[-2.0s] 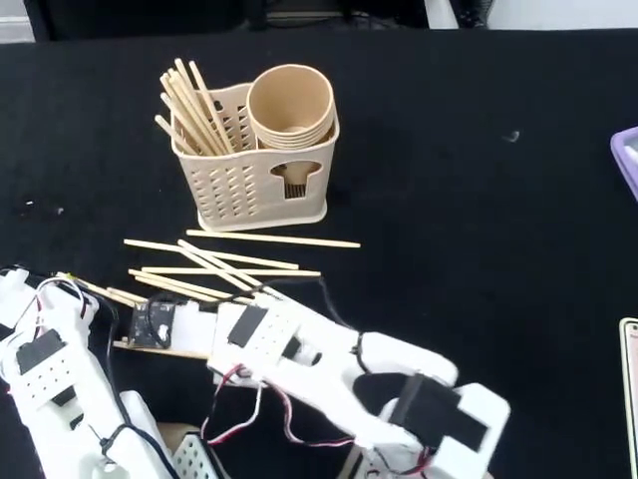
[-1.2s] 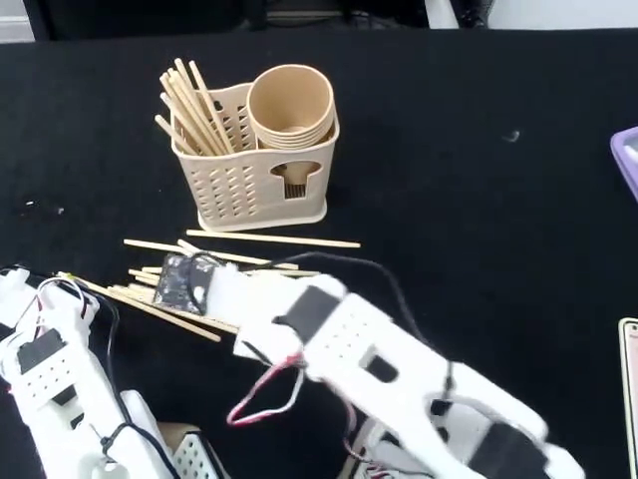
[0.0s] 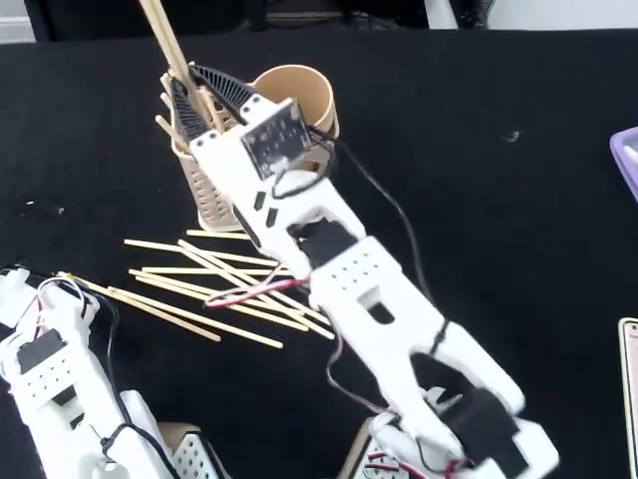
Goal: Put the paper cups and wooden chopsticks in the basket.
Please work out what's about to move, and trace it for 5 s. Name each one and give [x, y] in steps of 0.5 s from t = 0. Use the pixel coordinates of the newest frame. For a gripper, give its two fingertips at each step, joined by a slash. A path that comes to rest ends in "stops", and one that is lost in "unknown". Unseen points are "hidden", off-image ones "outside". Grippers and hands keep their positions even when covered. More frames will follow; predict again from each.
wooden chopstick: [186, 79] [192, 94] [207, 137] stops
wooden chopstick: [189, 77] [195, 92] [210, 135] stops
wooden chopstick: [255, 282] [255, 282] [255, 282] [252, 277] [236, 252] [221, 226] [204, 181] [187, 80] [190, 88] [204, 140] [204, 140]
wooden chopstick: [257, 293] [257, 293] [257, 293] [254, 288] [239, 260] [224, 233] [208, 186] [189, 87] [199, 91] [241, 129] [241, 129]
wooden chopstick: [221, 303] [221, 303] [221, 303] [221, 304] [219, 310] [216, 315] stops
right gripper: [173, 78]/[190, 65] [192, 112]/[221, 91] [211, 200]/[248, 174] [241, 295]/[258, 269] [229, 266]/[243, 245] [217, 237]/[228, 221] [199, 185]/[210, 174] [168, 68]/[187, 55] [176, 77]/[197, 60] [205, 171]/[229, 146] [230, 301]/[246, 275]

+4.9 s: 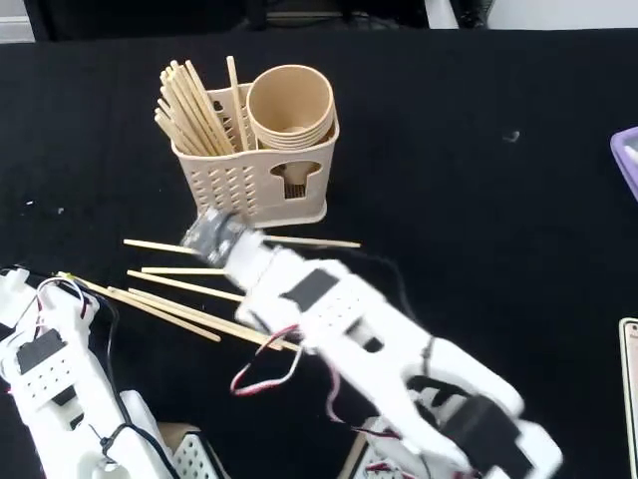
wooden chopstick: [214, 319] [214, 319] [211, 284] [207, 249] [208, 207] [211, 161] [214, 126] [214, 131] stops
wooden chopstick: [194, 318] [194, 318] [187, 279] [179, 239] [187, 200] [204, 160] [218, 128] [222, 131] stops
wooden chopstick: [211, 253] [211, 253] [211, 253] [211, 253] [211, 253] [211, 253] [211, 253] [211, 253] [211, 253] [211, 252] [203, 282]
wooden chopstick: [231, 271] [231, 271] [231, 271] [231, 271] [231, 271] [231, 271] [231, 271] [231, 271] [231, 271] [231, 271] [228, 285]
right gripper: [237, 294]/[254, 267] [202, 328]/[215, 303] [204, 294]/[216, 275] [207, 260]/[216, 247] [202, 210]/[215, 197] [193, 149]/[213, 132] [194, 121]/[218, 100] [230, 223]/[250, 199] [249, 284]/[266, 259] [225, 283]/[235, 253] [225, 290]/[228, 281]

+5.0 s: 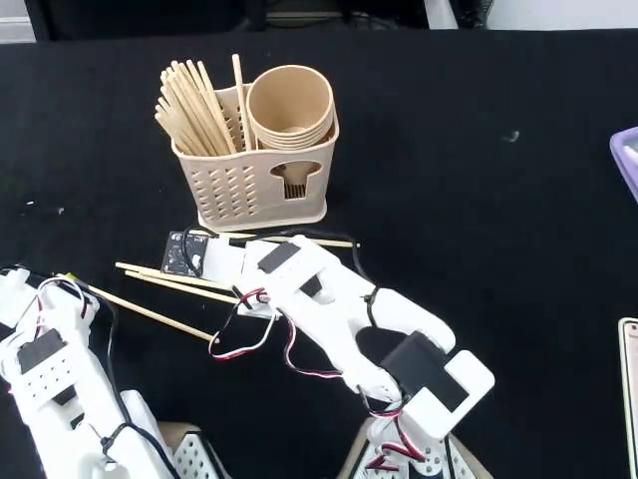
wooden chopstick: [203, 282] [203, 261] [222, 265] [255, 295] [263, 300] [270, 305] [272, 309] [270, 311] stops
wooden chopstick: [228, 285] [230, 268] [249, 277] [279, 311] [285, 322] [291, 333] [292, 340] [289, 344] stops
right gripper: [225, 290]/[228, 281] [222, 271]/[226, 262] [241, 279]/[246, 270] [267, 309]/[273, 298] [255, 308]/[263, 293] [244, 308]/[252, 289] [234, 309]/[243, 289] [225, 312]/[233, 293] [221, 311]/[227, 297] [220, 293]/[229, 275] [220, 302]/[231, 279]

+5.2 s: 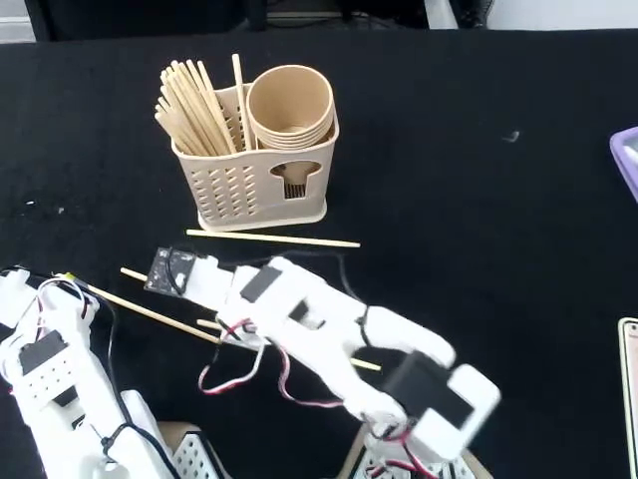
wooden chopstick: [271, 315] [258, 294] [244, 272] [222, 193] [200, 105] [204, 100] [212, 138] stops
wooden chopstick: [206, 301] [196, 277] [186, 252] [183, 172] [184, 74] [183, 70] [206, 138] stops
left gripper: [60, 281]/[70, 276] [59, 281]/[69, 276] [58, 281]/[68, 276] [58, 281]/[68, 276] [58, 281]/[68, 276] [58, 281]/[68, 276] [58, 281]/[68, 276] [73, 279]/[83, 274] [111, 238]/[122, 233] [111, 273]/[122, 270] [111, 274]/[122, 271]
right gripper: [220, 316]/[231, 291] [212, 290]/[220, 272] [204, 265]/[209, 253] [182, 174]/[193, 161] [161, 63]/[181, 46] [186, 94]/[202, 84] [213, 115]/[242, 97] [292, 247]/[315, 230] [336, 270]/[359, 257] [353, 264]/[379, 253] [360, 251]/[388, 243]

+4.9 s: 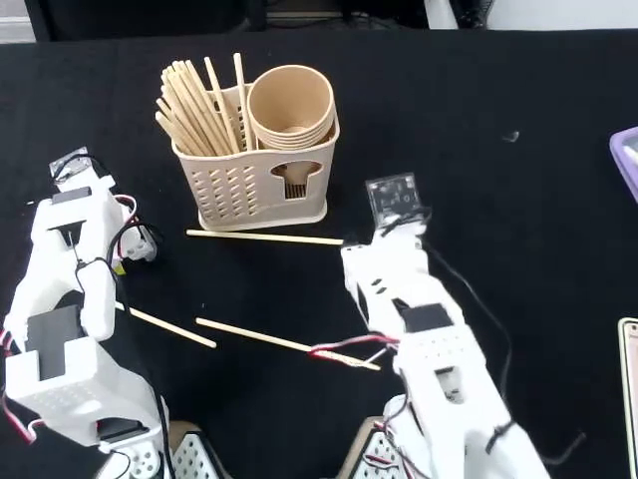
wooden chopstick: [273, 238] [273, 238] [273, 238] [273, 237] [273, 237] [273, 237] [272, 241] [275, 252] [275, 252] [259, 262] [254, 268]
left gripper: [111, 274]/[122, 271] [111, 274]/[122, 271] [107, 277]/[118, 274] [107, 277]/[118, 274] [105, 278]/[116, 275] [104, 279]/[115, 276] [104, 279]/[115, 276] [104, 279]/[115, 276] [104, 279]/[115, 276] [99, 282]/[110, 279] [89, 289]/[100, 285]
right gripper: [359, 250]/[387, 242] [367, 252]/[394, 246] [366, 256]/[393, 249] [357, 257]/[380, 242] [355, 254]/[381, 249] [350, 241]/[371, 247] [349, 249]/[360, 252] [353, 275]/[364, 274] [349, 275]/[365, 277] [326, 306]/[337, 301] [312, 312]/[329, 300]

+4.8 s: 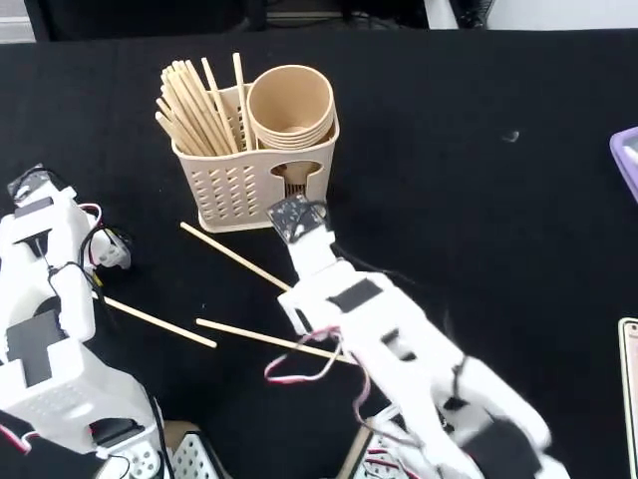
wooden chopstick: [254, 268] [254, 268] [254, 272] [260, 303] [273, 325] [278, 329] [278, 330] [275, 326] [271, 322] stops
left gripper: [90, 288]/[101, 284] [88, 289]/[99, 285] [88, 289]/[99, 285] [88, 289]/[99, 285] [88, 289]/[99, 285] [88, 289]/[99, 285] [88, 289]/[99, 285] [88, 289]/[99, 285] [88, 289]/[99, 285] [56, 295]/[66, 290] [8, 303]/[17, 296]
right gripper: [320, 311]/[336, 301] [301, 312]/[319, 297] [293, 314]/[305, 303] [290, 328]/[296, 319] [291, 339]/[297, 325] [282, 344]/[288, 325] [271, 342]/[276, 325] [279, 336]/[286, 319] [271, 328]/[282, 306] [232, 317]/[243, 293] [213, 312]/[226, 288]

